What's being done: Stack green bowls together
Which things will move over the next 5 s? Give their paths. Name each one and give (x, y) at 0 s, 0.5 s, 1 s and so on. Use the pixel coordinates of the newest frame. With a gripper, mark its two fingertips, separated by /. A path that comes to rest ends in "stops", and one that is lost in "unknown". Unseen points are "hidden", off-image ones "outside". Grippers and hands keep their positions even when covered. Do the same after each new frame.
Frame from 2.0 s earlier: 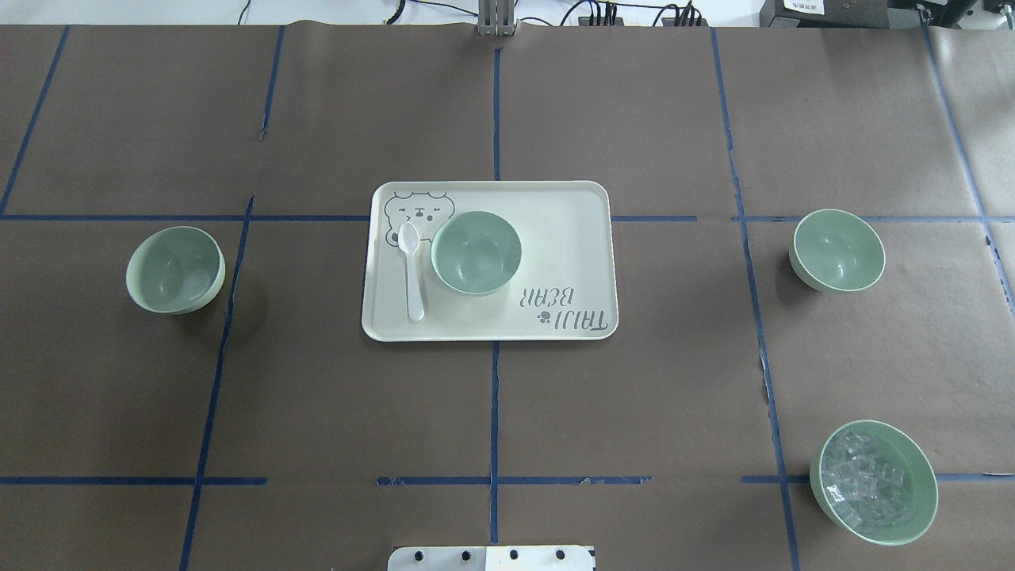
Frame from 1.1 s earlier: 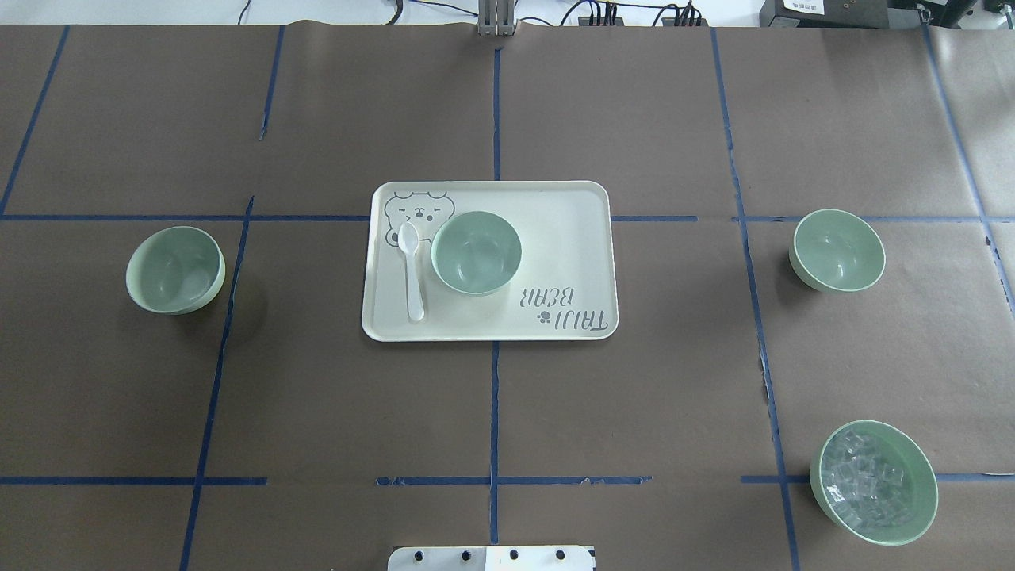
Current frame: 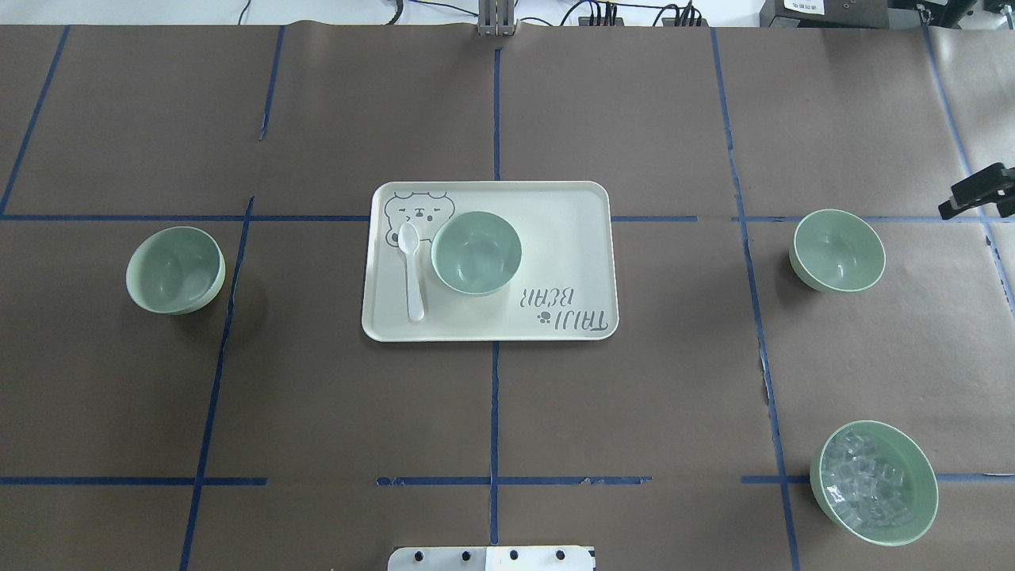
empty green bowl: (837, 251) (837, 251) (836, 250) (750, 239) (665, 227) (543, 220) (478, 226) (471, 238) (469, 240) (469, 242) (474, 247)
robot's right gripper: (945, 215)/(999, 213) (864, 241)/(918, 242) (855, 253)/(899, 254) (867, 255)/(871, 255) (783, 231)/(785, 231) (582, 241)/(585, 242) (522, 246)/(525, 247) (514, 257)/(517, 258) (510, 255)/(513, 257) (508, 258)/(512, 260) (493, 248)/(532, 264)

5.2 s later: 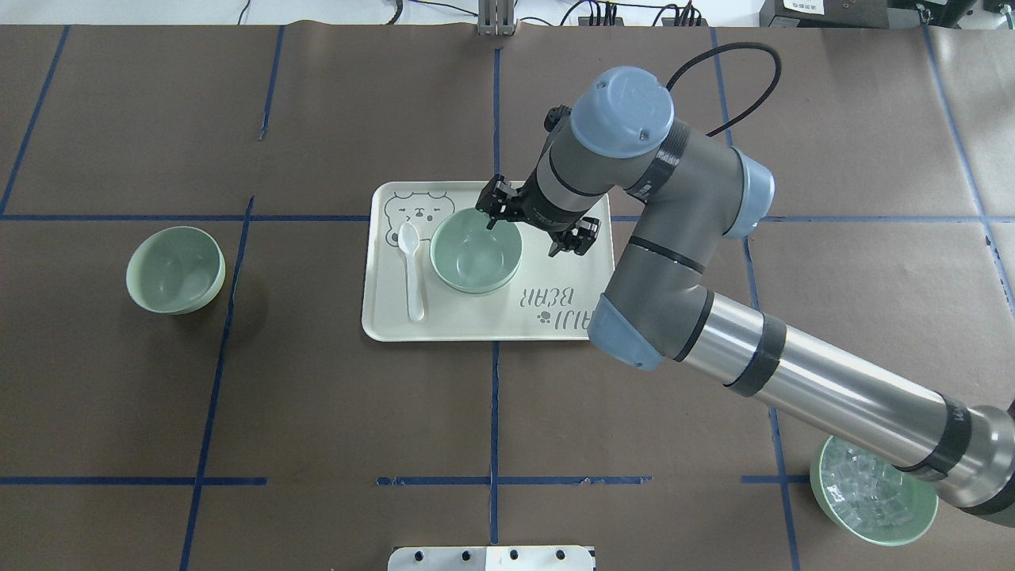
empty green bowl: (176, 270) (177, 270) (177, 270) (178, 270) (294, 239) (425, 205) (470, 212) (478, 224) (478, 229) stops
robot's left gripper: outside (82, 254)/(139, 254) (114, 272)/(163, 272) (139, 280)/(151, 280) (196, 246)/(199, 246) (381, 224)/(384, 223) (436, 236)/(438, 235) (437, 245)/(440, 244) (435, 251)/(438, 250) stops
robot's right gripper: (497, 224)/(552, 249) (595, 189)/(651, 215) (617, 190)/(673, 214) (618, 191)/(674, 214) (631, 180)/(687, 205) (722, 168)/(778, 187) (743, 169)/(799, 185) stops

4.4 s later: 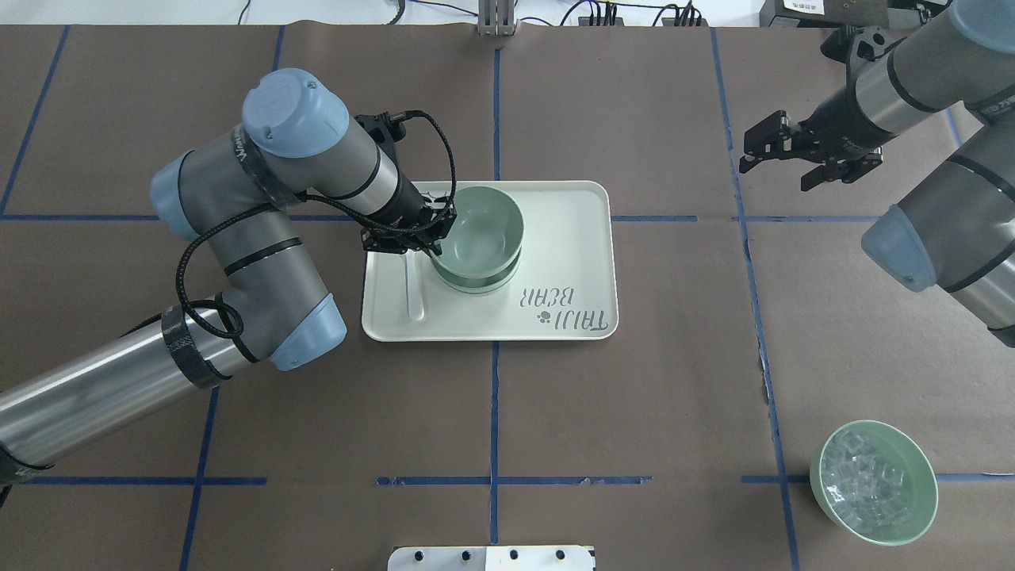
robot's left gripper: (435, 253)/(438, 252) (432, 252)/(435, 251) (429, 256)/(446, 251) (383, 235)/(440, 220) (205, 184)/(262, 186) outside outside outside outside outside outside
robot's right gripper: (742, 169)/(798, 185) (742, 169)/(799, 185) (742, 169)/(798, 185) (747, 165)/(803, 182) (837, 152)/(894, 162) (985, 154)/outside outside outside outside outside outside

